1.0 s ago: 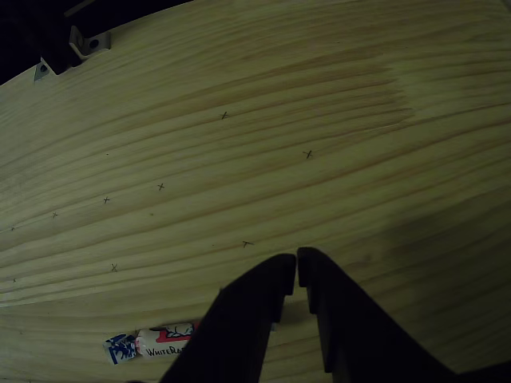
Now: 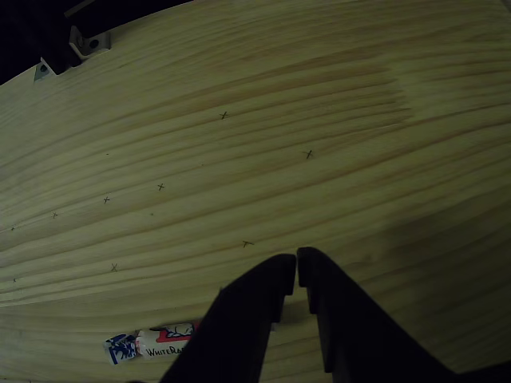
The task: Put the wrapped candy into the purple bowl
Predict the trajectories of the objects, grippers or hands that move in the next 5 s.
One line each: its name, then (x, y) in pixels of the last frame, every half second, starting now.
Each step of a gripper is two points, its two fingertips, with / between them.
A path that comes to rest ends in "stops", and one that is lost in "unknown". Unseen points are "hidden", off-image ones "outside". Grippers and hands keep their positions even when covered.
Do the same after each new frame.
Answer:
White Rabbit wrapped candy: (184, 338) (184, 338) (184, 338) (182, 335) (141, 326) (159, 261) (238, 215) (277, 225) (249, 218) (249, 239) (251, 249)
black robot gripper: (292, 256)/(301, 250) (292, 256)/(301, 250) (292, 256)/(301, 250) (292, 256)/(301, 250) (292, 256)/(301, 250) (282, 255)/(301, 250) (235, 251)/(301, 250) (211, 251)/(301, 250) (206, 251)/(301, 250) (190, 251)/(301, 250) (216, 252)/(302, 250)

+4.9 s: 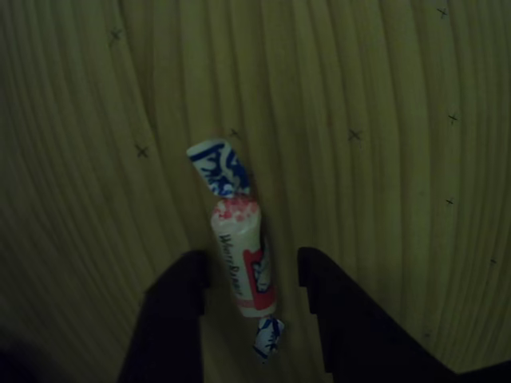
White Rabbit wrapped candy: (242, 248) (275, 251) (275, 251) (275, 251) (275, 251) (275, 251) (252, 246) (151, 241) hidden hidden hidden
black robot gripper: (204, 252)/(302, 250) (252, 253)/(303, 250) (252, 253)/(303, 250) (252, 253)/(303, 250) (252, 253)/(303, 250) (252, 253)/(303, 250) (258, 253)/(302, 250) (277, 255)/(301, 250) (293, 256)/(301, 250) stops

